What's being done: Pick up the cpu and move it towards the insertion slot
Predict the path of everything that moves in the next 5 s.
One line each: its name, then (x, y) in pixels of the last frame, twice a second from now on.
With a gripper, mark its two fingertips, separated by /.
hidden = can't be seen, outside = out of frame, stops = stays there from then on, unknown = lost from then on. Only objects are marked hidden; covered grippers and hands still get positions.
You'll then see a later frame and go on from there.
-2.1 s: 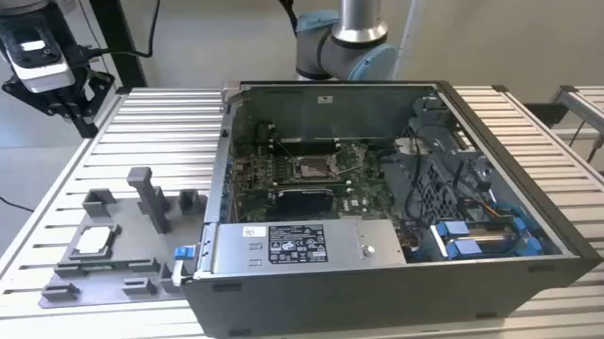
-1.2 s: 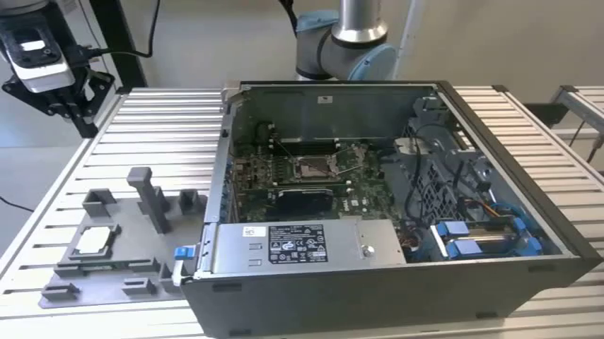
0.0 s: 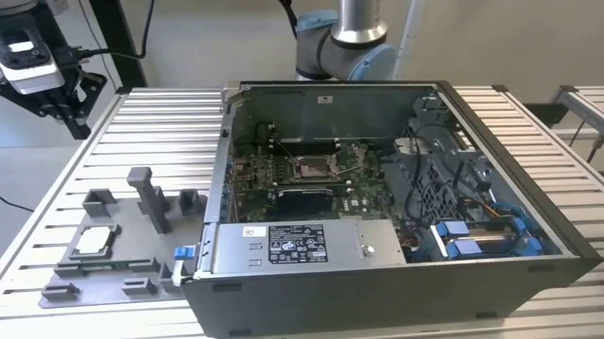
gripper: (79, 129)/(79, 129) (76, 132)/(76, 132) (75, 134)/(75, 134) (75, 135)/(75, 135) (74, 136)/(74, 136) (73, 139)/(73, 139) (71, 141)/(71, 141) (69, 144)/(69, 144) (68, 147)/(68, 147) stops

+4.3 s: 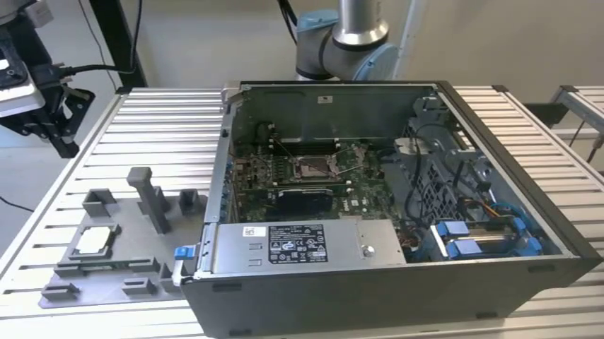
gripper: (67, 148)/(67, 148) (67, 149)/(67, 149) (66, 150)/(66, 150) (62, 152)/(62, 152) (59, 155)/(59, 155) (57, 157)/(57, 157) (57, 157)/(57, 157) (57, 157)/(57, 157) (76, 153)/(32, 153) (88, 150)/(17, 150) (88, 150)/(17, 150)

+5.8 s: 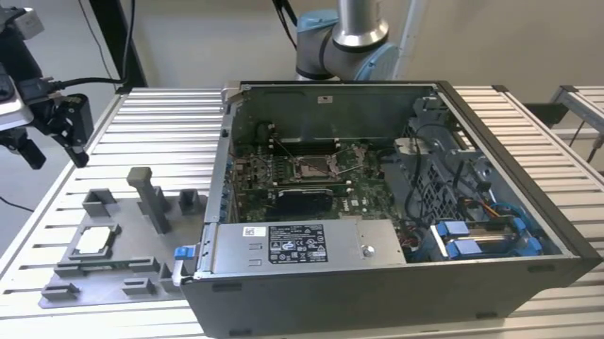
gripper: (89, 153)/(19, 153) (90, 155)/(20, 156) (91, 157)/(22, 158) (92, 159)/(23, 159) (92, 160)/(23, 160) (92, 160)/(23, 160) (93, 161)/(24, 161) (93, 162)/(25, 162) stops

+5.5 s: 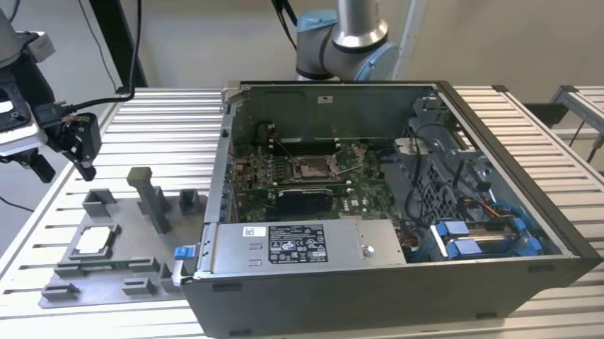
gripper: (96, 167)/(28, 168) (96, 169)/(29, 169) (97, 170)/(30, 171) (97, 171)/(31, 172) (98, 172)/(31, 173) (98, 173)/(32, 173) (98, 174)/(32, 174) (99, 175)/(34, 176) (100, 177)/(35, 178) stops

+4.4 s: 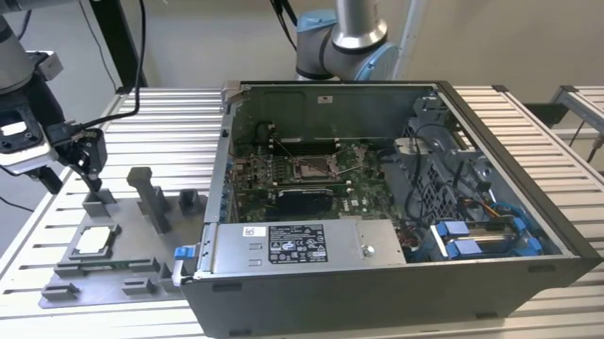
gripper: (100, 179)/(36, 179) (101, 180)/(37, 181) (101, 181)/(37, 181) (101, 181)/(37, 182) (102, 181)/(38, 182) (102, 183)/(38, 184) (103, 184)/(39, 185) (104, 187)/(41, 188) (105, 191)/(43, 192) (106, 195)/(44, 196) (106, 198)/(46, 200)

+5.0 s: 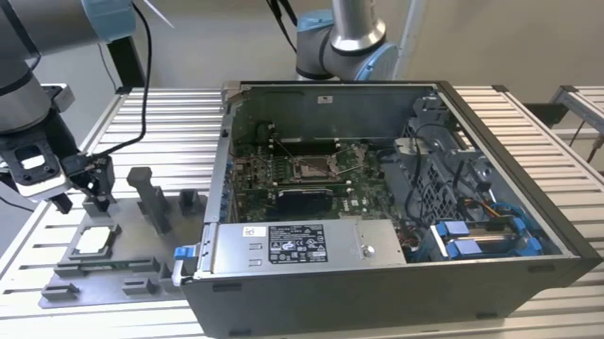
gripper: (106, 198)/(46, 200) (106, 201)/(46, 203) (106, 204)/(46, 205) (106, 205)/(47, 207) (106, 207)/(47, 208) (105, 209)/(46, 210) (106, 213)/(47, 214) (105, 218)/(47, 220) (106, 222)/(47, 223) (107, 224)/(48, 226) (108, 227)/(50, 229)

